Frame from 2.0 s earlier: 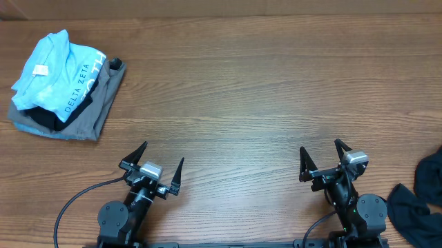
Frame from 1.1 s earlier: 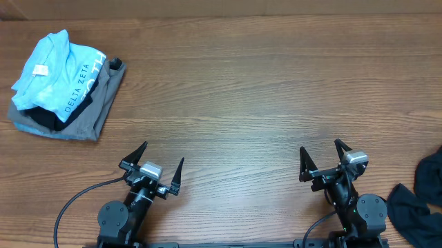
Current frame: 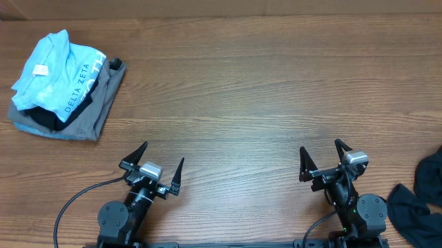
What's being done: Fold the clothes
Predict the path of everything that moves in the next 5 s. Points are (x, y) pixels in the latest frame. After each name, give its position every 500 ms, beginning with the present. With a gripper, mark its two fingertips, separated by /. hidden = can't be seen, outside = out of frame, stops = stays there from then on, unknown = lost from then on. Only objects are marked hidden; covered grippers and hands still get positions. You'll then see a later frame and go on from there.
black t-shirt: (425, 205) (425, 205) (425, 205) (425, 205) (425, 205) (425, 205) (404, 169) (336, 132) (333, 132) (333, 132) (316, 130)
robot's left gripper: (146, 143)/(181, 157) (155, 145)/(187, 161) (143, 131)/(180, 141) (148, 127)/(184, 132) (148, 129)/(183, 135) (148, 131)/(183, 136) (146, 129)/(181, 135) (120, 120)/(161, 125) (148, 100)/(182, 107) (231, 98)/(235, 99) (227, 109)/(227, 109)
robot's right gripper: (303, 148)/(337, 141) (293, 156)/(323, 141) (300, 118)/(333, 118) (360, 106)/(390, 130) (428, 133)/(438, 162) (429, 155)/(435, 168) (358, 116)/(358, 116) (231, 131)/(244, 129) (284, 90)/(300, 93) (315, 104)/(329, 110) (320, 110)/(336, 118)

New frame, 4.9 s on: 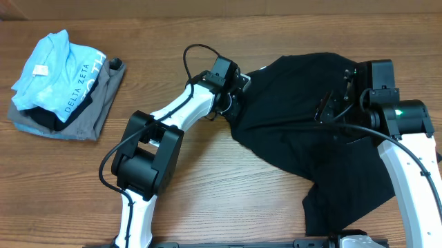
black t-shirt: (333, 132) (247, 126) (229, 123) (267, 124) (276, 124) (276, 124) (238, 125) (242, 125) (242, 125) (244, 122) (246, 118)
robot's left gripper: (235, 110)/(235, 110) (146, 113)/(146, 113) (136, 88)/(145, 87) (145, 87)/(159, 86) (160, 102)/(177, 102) (178, 120)/(178, 120) (144, 130)/(144, 130) (139, 109)/(150, 108) (141, 113)/(152, 112) (145, 113)/(158, 112) (146, 113)/(160, 112)
robot's right gripper: (316, 112)/(331, 119) (335, 119)/(349, 131) (321, 131)/(321, 132) (382, 117)/(382, 118) (364, 76)/(370, 88) (329, 96)/(341, 108) (322, 134)/(325, 137) (363, 109)/(363, 109) (361, 97)/(374, 113) (342, 115)/(349, 122) (351, 107)/(352, 107)

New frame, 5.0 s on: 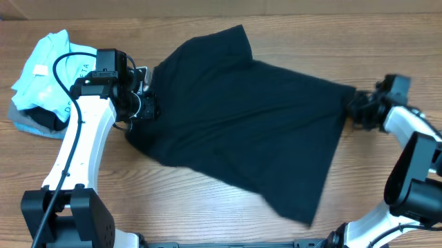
black t-shirt: (246, 118) (305, 99) (305, 99) (297, 103) (272, 112) (262, 116) stops
robot's left gripper: (146, 113)/(160, 112) (149, 115)/(163, 113) (195, 138)/(210, 140) (207, 147)/(215, 148) (166, 148)/(166, 148) (157, 145)/(171, 143) (178, 170)/(194, 169) (179, 168)/(179, 168) (172, 155)/(172, 155) (178, 134)/(179, 134) (176, 135)/(189, 136)
robot's right gripper: (351, 107)/(352, 107) (387, 61)/(405, 87) (354, 82)/(367, 106) (343, 75)/(361, 96) (326, 90)/(352, 109) (325, 100)/(353, 118) (326, 102)/(355, 121) (333, 130)/(360, 151) (336, 150)/(348, 162) (339, 161)/(342, 165) (335, 157)/(344, 166)

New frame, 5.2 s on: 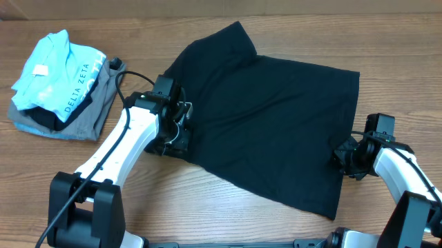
black t-shirt: (261, 118) (261, 118) (261, 118) (261, 118) (256, 122) (249, 124) (245, 126) (244, 126) (244, 126) (255, 130) (260, 130)
robot's left gripper: (180, 146)/(184, 147) (180, 164)/(180, 164) (183, 146)/(185, 147) (178, 150)/(188, 152) (176, 174)/(177, 174) (147, 180)/(147, 180) (138, 172)/(146, 170) (138, 106)/(152, 104) (147, 114)/(159, 112) (148, 112)/(161, 110) (181, 114)/(181, 114)
robot's right gripper: (335, 157)/(344, 167) (335, 157)/(344, 167) (335, 157)/(344, 167) (335, 157)/(344, 167) (335, 158)/(344, 167) (338, 156)/(348, 167) (342, 136)/(357, 155) (339, 155)/(349, 168) (332, 168)/(333, 170) (364, 154)/(367, 160) (362, 137)/(371, 152)

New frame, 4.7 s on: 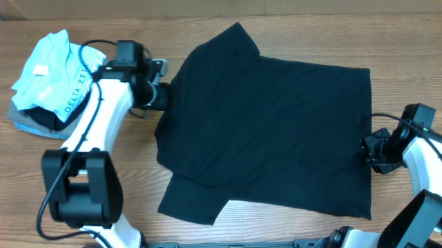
black t-shirt: (261, 130) (260, 130) (237, 128) (237, 128) (237, 128) (238, 125) (238, 120) (239, 117) (259, 116) (271, 115) (273, 114)
robot's left gripper: (161, 103)/(172, 103) (175, 113)/(175, 113) (142, 101)/(148, 100) (135, 114)/(147, 111) (151, 110)/(153, 110) (176, 108)/(178, 108) (184, 86)/(187, 85) (174, 76)/(181, 74) (153, 66)/(164, 65) (150, 103)/(160, 101) (179, 166)/(193, 165)
robot's right gripper: (363, 148)/(372, 162) (352, 136)/(362, 151) (339, 133)/(347, 142) (336, 132)/(346, 143) (337, 126)/(337, 126) (331, 123)/(331, 123) (337, 111)/(337, 111) (343, 104)/(343, 104) (359, 97)/(359, 97) (367, 78)/(375, 89) (383, 52)/(392, 65)

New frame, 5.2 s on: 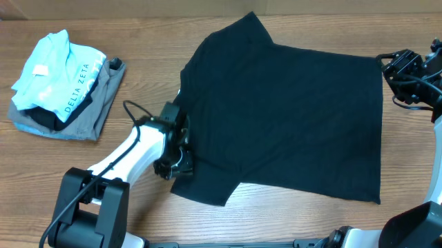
black t-shirt: (273, 114) (267, 121) (264, 125) (264, 125) (257, 127) (248, 128) (241, 129) (246, 125) (247, 123) (247, 123) (227, 118)
robot's left gripper: (178, 175)/(192, 173) (180, 206)/(180, 206) (175, 208)/(175, 208) (156, 130)/(172, 127) (173, 120)/(173, 120) (145, 119)/(145, 119) (144, 120)/(145, 120) (147, 119)/(155, 116) (167, 98)/(168, 98) (176, 79)/(178, 78) (154, 79)/(155, 79)
robot's right gripper: (377, 61)/(386, 75) (376, 63)/(385, 77) (377, 69)/(386, 84) (366, 82)/(378, 99) (350, 95)/(359, 104) (348, 115)/(354, 121) (342, 128)/(342, 129) (361, 114)/(363, 116) (355, 96)/(359, 101) (341, 101)/(345, 106) (339, 103)/(343, 107)

